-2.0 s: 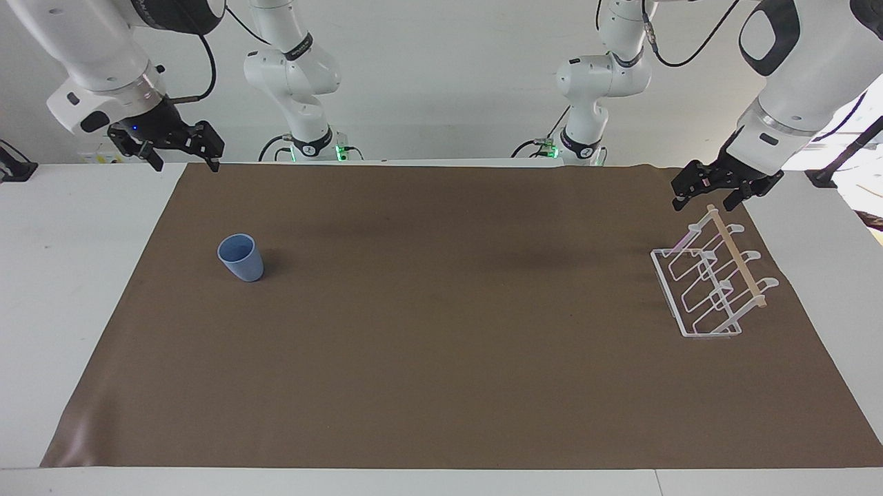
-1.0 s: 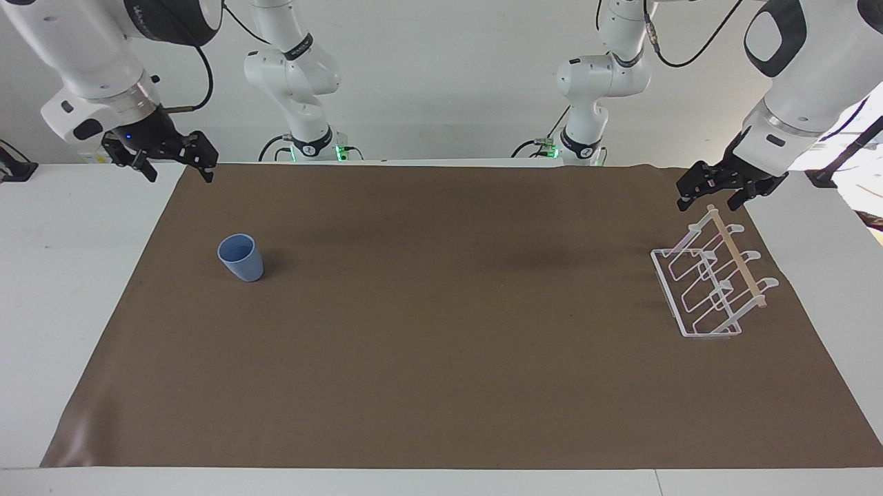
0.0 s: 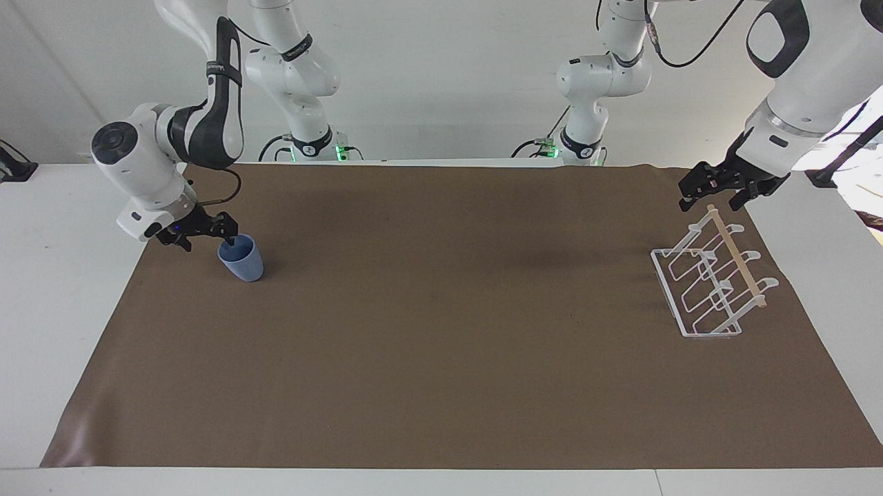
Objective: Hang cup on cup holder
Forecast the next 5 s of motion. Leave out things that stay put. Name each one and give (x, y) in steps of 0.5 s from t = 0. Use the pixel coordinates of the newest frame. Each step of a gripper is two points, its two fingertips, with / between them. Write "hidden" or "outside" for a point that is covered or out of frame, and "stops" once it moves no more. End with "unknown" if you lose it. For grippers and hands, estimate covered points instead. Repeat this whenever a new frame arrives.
blue plastic cup: (241, 258) (241, 258) (241, 258) (241, 254) (253, 236) (336, 215) (444, 204) (481, 198) stops
robot's left gripper: (686, 207)/(733, 205) (686, 207)/(733, 205) (686, 207)/(733, 205) (684, 205)/(731, 203) (670, 196)/(714, 193) (659, 208)/(692, 191) (593, 229)/(604, 197) (525, 217)/(526, 184) (496, 226)/(498, 191) (481, 217)/(485, 182) (479, 215)/(483, 184)
robot's right gripper: (192, 248)/(231, 243) (202, 250)/(235, 245) (208, 255)/(235, 252) (226, 256)/(230, 255) (234, 238)/(236, 238) (331, 222)/(333, 221) (433, 212)/(434, 211) (471, 202)/(472, 201) stops

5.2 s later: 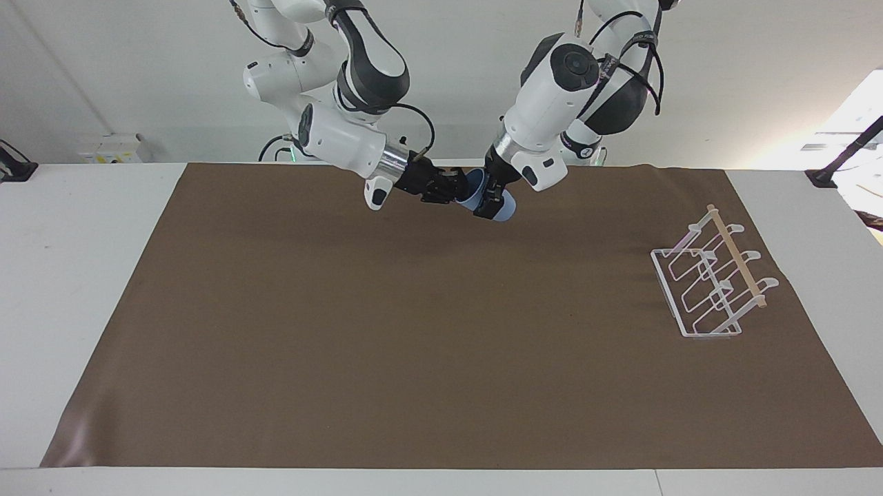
blue plastic cup: (488, 197) (502, 200) (602, 223) (670, 258) (717, 261) (732, 263) (738, 264) (739, 266) (725, 282) (710, 297) (709, 295)
robot's left gripper: (479, 215)/(483, 185) (490, 218)/(495, 189) (589, 241)/(591, 210) (673, 279)/(666, 245) (734, 282)/(721, 249) (748, 283)/(733, 250) (748, 283)/(734, 250) (751, 286)/(736, 253) (747, 291)/(733, 254) (740, 297)/(726, 258) (695, 299)/(684, 260)
robot's right gripper: (474, 201)/(476, 200) (470, 206)/(478, 202) (413, 233)/(443, 220) (305, 254)/(343, 248) (206, 215)/(252, 216) (168, 168)/(223, 174) (160, 173)/(211, 177) (158, 173)/(208, 176) stops

